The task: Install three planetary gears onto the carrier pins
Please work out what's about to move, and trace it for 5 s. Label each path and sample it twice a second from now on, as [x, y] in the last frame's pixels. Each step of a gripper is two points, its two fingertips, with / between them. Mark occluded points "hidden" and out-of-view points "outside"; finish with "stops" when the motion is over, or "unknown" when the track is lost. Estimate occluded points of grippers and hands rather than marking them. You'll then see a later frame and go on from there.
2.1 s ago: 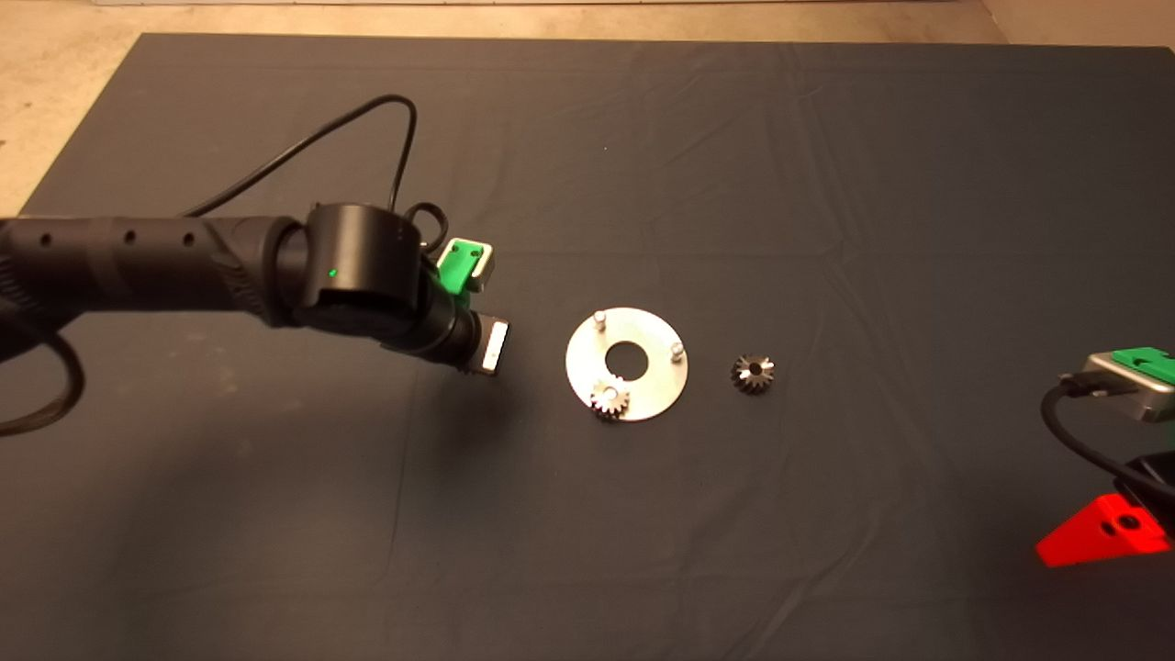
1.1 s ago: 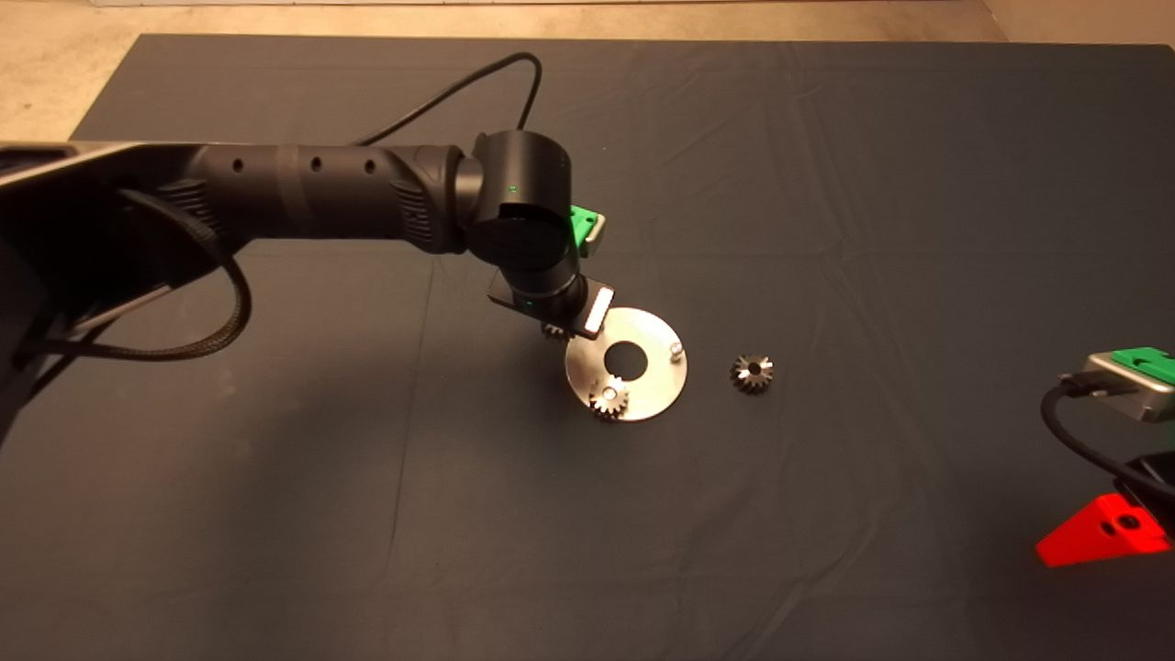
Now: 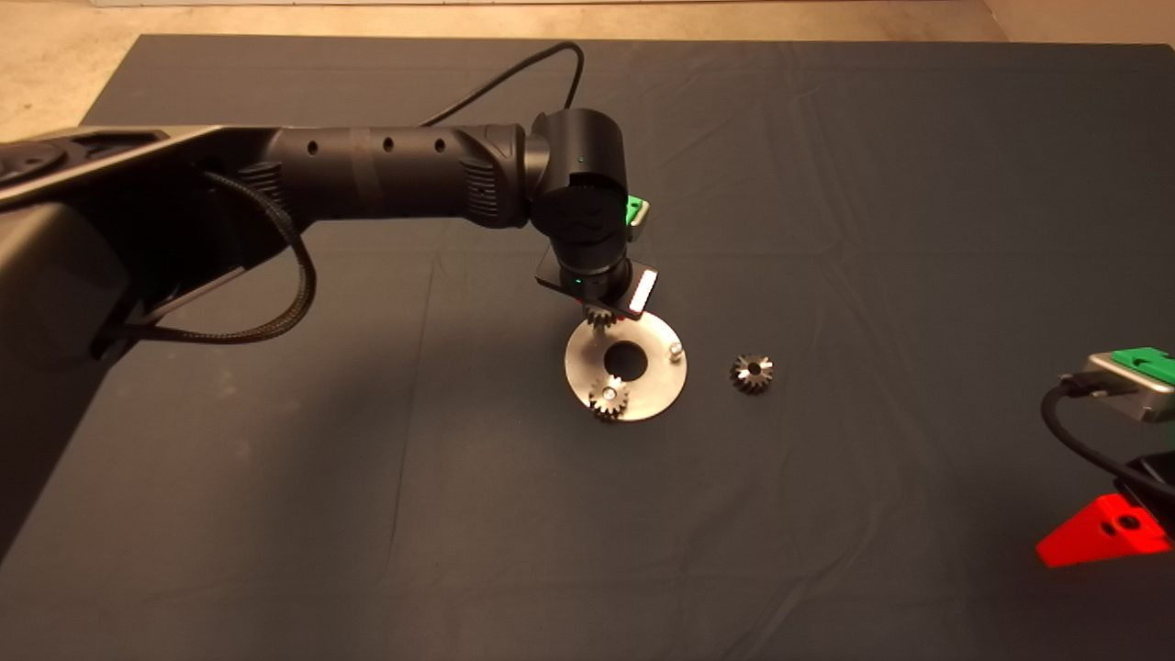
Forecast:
robot's left gripper: [592, 305]/[617, 313] [587, 308]/[612, 316] [586, 308]/[610, 316] [583, 308]/[611, 317] [576, 306]/[614, 318] [477, 233]/[530, 244] [276, 370]/[354, 377] [102, 555]/[218, 550] [98, 579]/[216, 576] [93, 584]/[212, 580] [91, 589]/[211, 585]
robot's right gripper: [1057, 558]/[1173, 541] [1057, 558]/[1173, 540] [1057, 558]/[1173, 540] [1057, 558]/[1173, 540] [1057, 558]/[1173, 541] [1057, 558]/[1173, 541] [1034, 508]/[1128, 476] [935, 426]/[1009, 394] [825, 401]/[887, 367] [813, 420]/[860, 376] [798, 400]/[835, 345]

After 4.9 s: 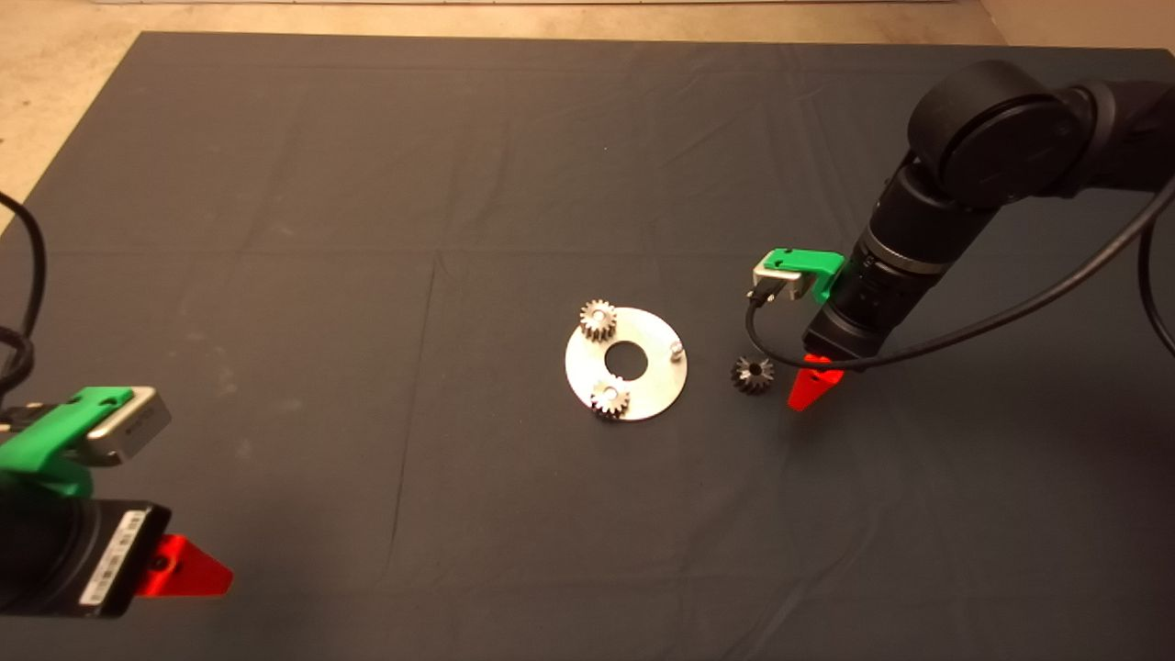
robot's left gripper: [91, 589]/[211, 585] [91, 591]/[210, 586] [88, 593]/[208, 589] [87, 594]/[206, 590] [82, 596]/[202, 593] [83, 595]/[202, 594] [83, 597]/[200, 600] [80, 604]/[196, 612] stops
robot's right gripper: [800, 402]/[838, 348] [789, 412]/[822, 354] [795, 420]/[827, 360] [797, 419]/[832, 359] [760, 395]/[798, 340] [743, 390]/[781, 336] [738, 396]/[775, 343] [740, 400]/[774, 350] [741, 400]/[772, 356] stops

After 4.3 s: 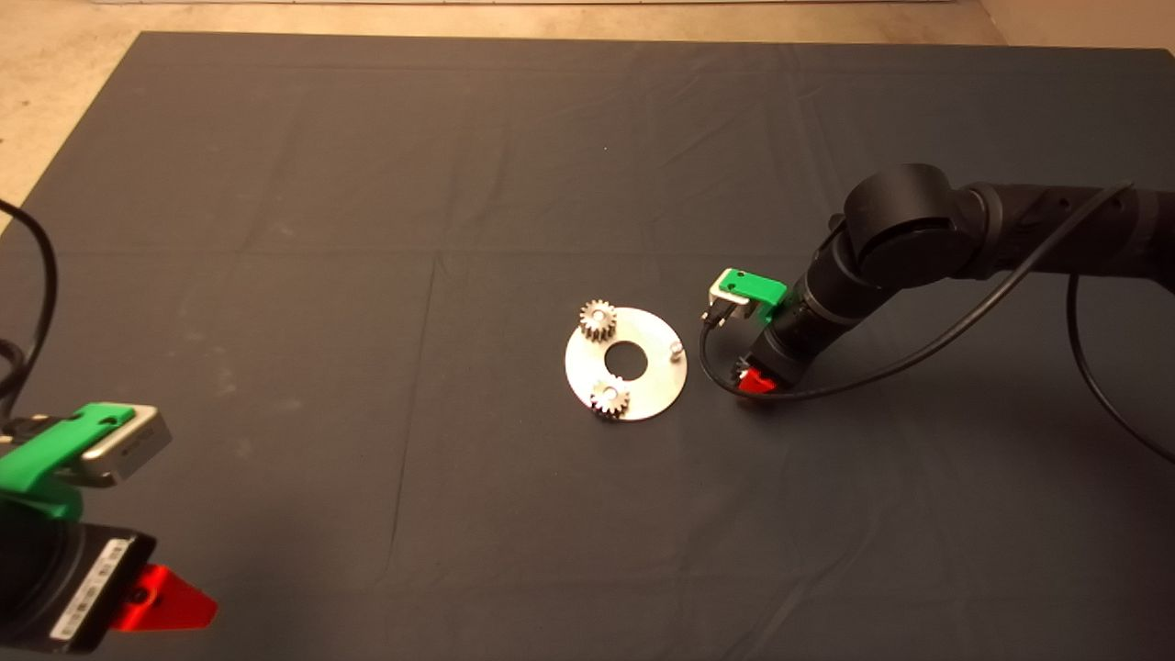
small dark metal gear: [753, 375] [753, 375] [753, 375] [753, 375] [753, 375] [753, 375] [751, 380] [744, 381] [730, 363] [711, 352] [701, 342]
robot's left gripper: [79, 607]/[195, 615] [77, 611]/[193, 619] [69, 615]/[187, 621] [66, 618]/[184, 622] [64, 619]/[183, 623] [57, 624]/[177, 626] [53, 632]/[174, 633] stops
robot's right gripper: [744, 391]/[773, 350] [745, 386]/[773, 347] [746, 391]/[770, 356] [746, 387]/[768, 357] [746, 391]/[765, 364] [746, 390]/[762, 367] [745, 394]/[759, 372] [741, 386]/[756, 362] [710, 384]/[724, 357] [706, 367]/[721, 341] [695, 356]/[711, 332]

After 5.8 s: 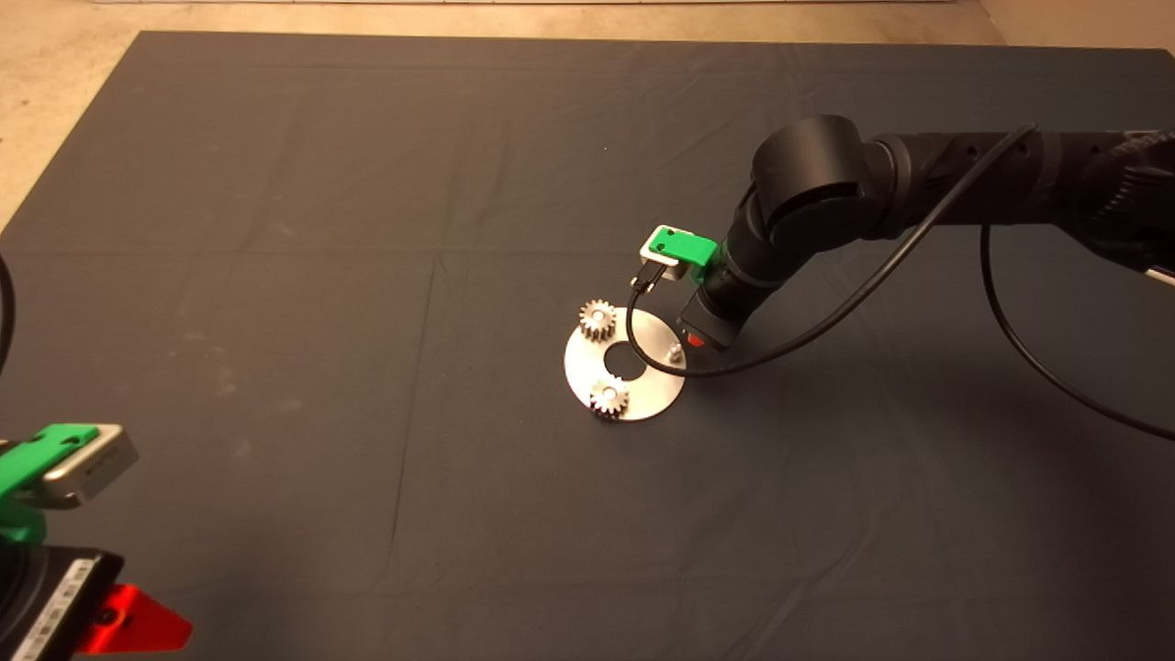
small dark metal gear: [698, 323] [695, 329] [690, 329] [686, 334] [682, 339] [676, 340] stops
robot's right gripper: [695, 337]/[711, 313] [693, 342]/[710, 318] [687, 342]/[704, 318] [682, 343]/[699, 320] [680, 353]/[697, 330] [672, 354]/[689, 332] [672, 355]/[689, 332] stops

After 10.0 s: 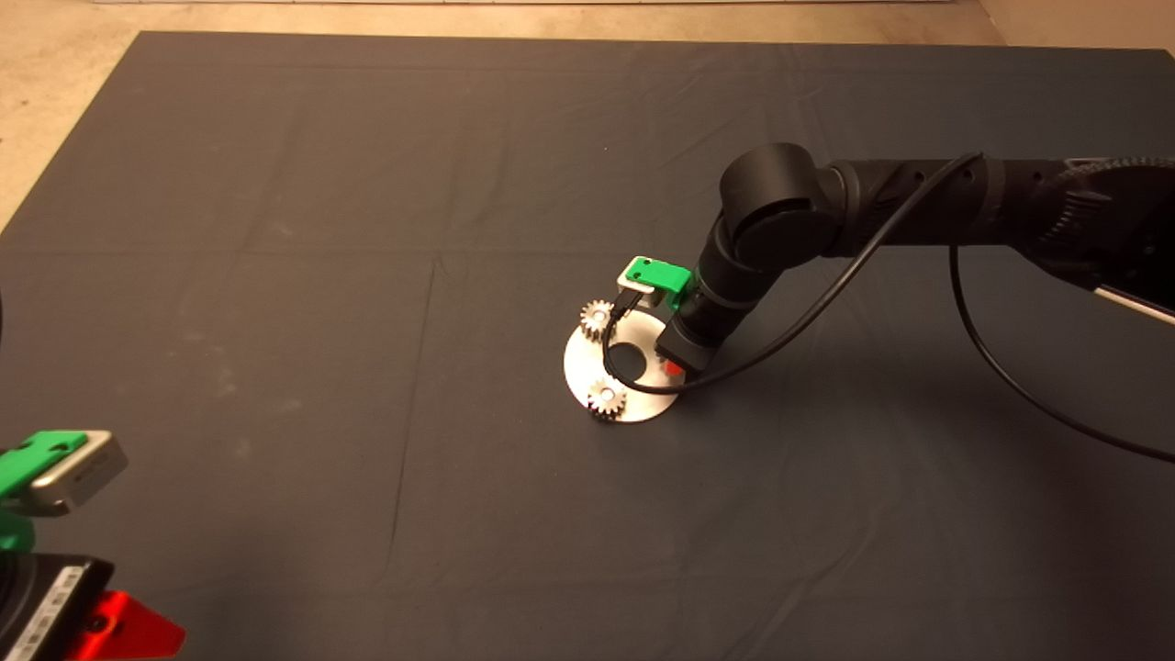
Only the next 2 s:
robot's right gripper: [673, 370]/[688, 348] [672, 371]/[689, 347] [670, 382]/[690, 349] [730, 395]/[755, 350] [853, 434]/[902, 394]

